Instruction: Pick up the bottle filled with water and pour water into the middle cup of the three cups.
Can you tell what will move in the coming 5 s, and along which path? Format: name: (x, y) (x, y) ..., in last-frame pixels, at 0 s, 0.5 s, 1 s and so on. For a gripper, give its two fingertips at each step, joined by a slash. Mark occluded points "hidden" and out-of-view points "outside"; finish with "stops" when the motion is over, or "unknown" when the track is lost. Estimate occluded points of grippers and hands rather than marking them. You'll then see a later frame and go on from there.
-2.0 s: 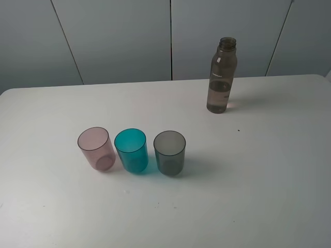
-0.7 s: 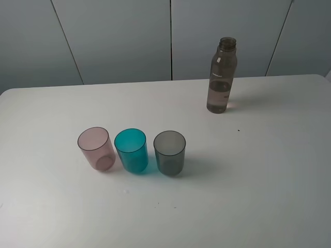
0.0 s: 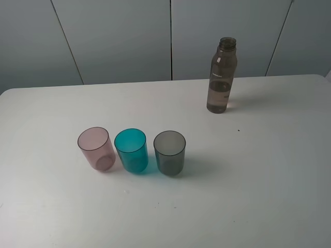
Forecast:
black robot gripper: outside outside outside (238, 83)/(238, 79) (227, 93)/(227, 89) (215, 107)/(216, 102) (214, 110)/(218, 104) (212, 107)/(221, 99) (208, 102)/(222, 93) (200, 95)/(216, 85) (199, 92)/(215, 83)

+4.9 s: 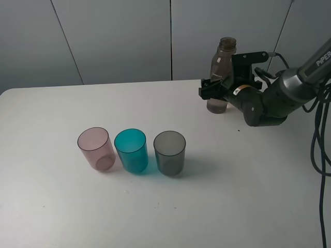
translucent brown water bottle: (222, 76) (222, 76) (223, 76) (212, 73) (188, 66) (163, 58) (148, 67) (143, 81) (141, 88) stops
black robot gripper: (199, 92)/(215, 83) (200, 90)/(215, 81) (201, 88)/(213, 79) (191, 85)/(201, 72) (168, 77)/(182, 62) (146, 70)/(163, 52) (135, 80)/(152, 57) (132, 96)/(144, 67) (134, 103)/(135, 72) (140, 103)/(130, 73) (146, 102)/(128, 75)

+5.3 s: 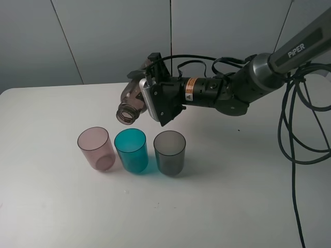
translucent brown water bottle: (141, 89) (141, 88) (141, 86) (140, 84) (139, 81) (136, 75) (135, 74) (144, 71) (174, 70) (179, 80) (180, 82)
black robot gripper: (148, 99)/(127, 76) (150, 95)/(127, 77) (150, 91)/(125, 76) (150, 87)/(124, 74) (150, 82)/(122, 72) (147, 76)/(119, 66) (141, 79)/(123, 60) (126, 85)/(147, 57) (158, 77)/(172, 68) (163, 85)/(177, 76) (163, 90)/(179, 80)

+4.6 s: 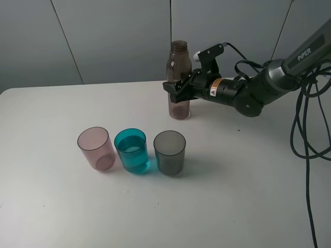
black robot gripper: (163, 86)/(177, 78) (163, 92)/(180, 82) (170, 93)/(185, 83) (209, 63)/(210, 60) outside outside outside outside outside outside outside

